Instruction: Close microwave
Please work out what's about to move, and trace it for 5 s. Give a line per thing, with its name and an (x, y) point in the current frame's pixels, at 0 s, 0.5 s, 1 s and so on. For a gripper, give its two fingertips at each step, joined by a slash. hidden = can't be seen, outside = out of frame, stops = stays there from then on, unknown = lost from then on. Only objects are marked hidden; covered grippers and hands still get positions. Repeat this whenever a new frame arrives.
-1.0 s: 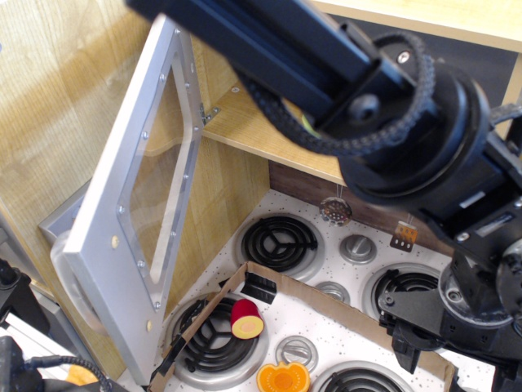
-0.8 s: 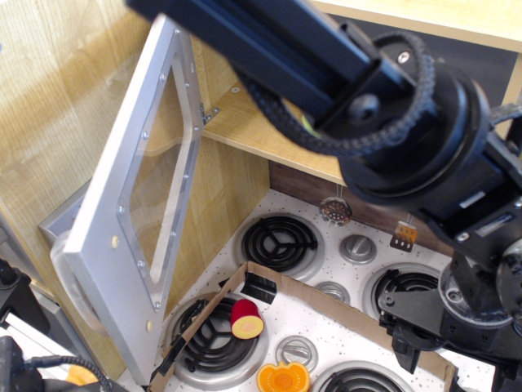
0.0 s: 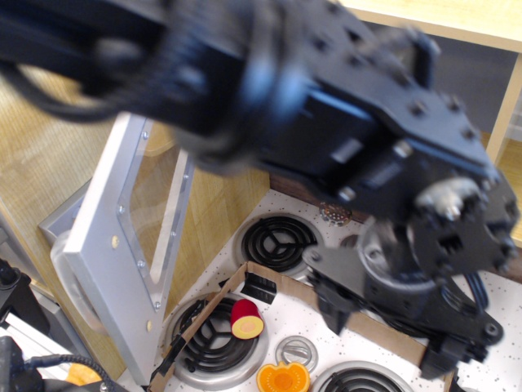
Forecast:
gray microwave door: (144, 194) (144, 194) (144, 194) (144, 194) (144, 194) (174, 192) (223, 188) (260, 173) (298, 155) (322, 135) (338, 118)
black robot gripper: (336, 332)/(431, 376) (253, 255)/(335, 312) (162, 158)/(229, 226) (97, 139)/(152, 207) (33, 119)/(75, 187) (32, 143)/(76, 204) (54, 169)/(98, 225) (156, 170)/(200, 216) (242, 164)/(291, 203) (302, 145)/(348, 187) (337, 118)/(383, 158)

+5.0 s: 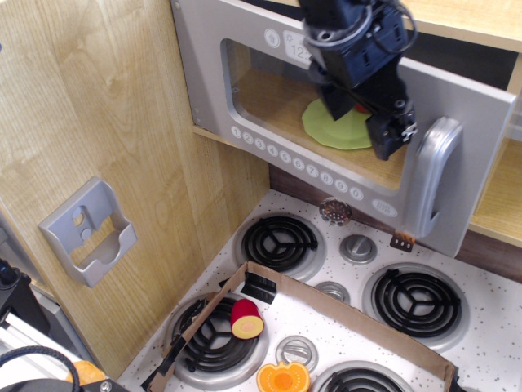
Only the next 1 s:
gray microwave door: (338, 118) (344, 107) (346, 100)
black robot gripper: (337, 118)/(383, 158) (360, 102)/(405, 144) (378, 89)/(423, 132)

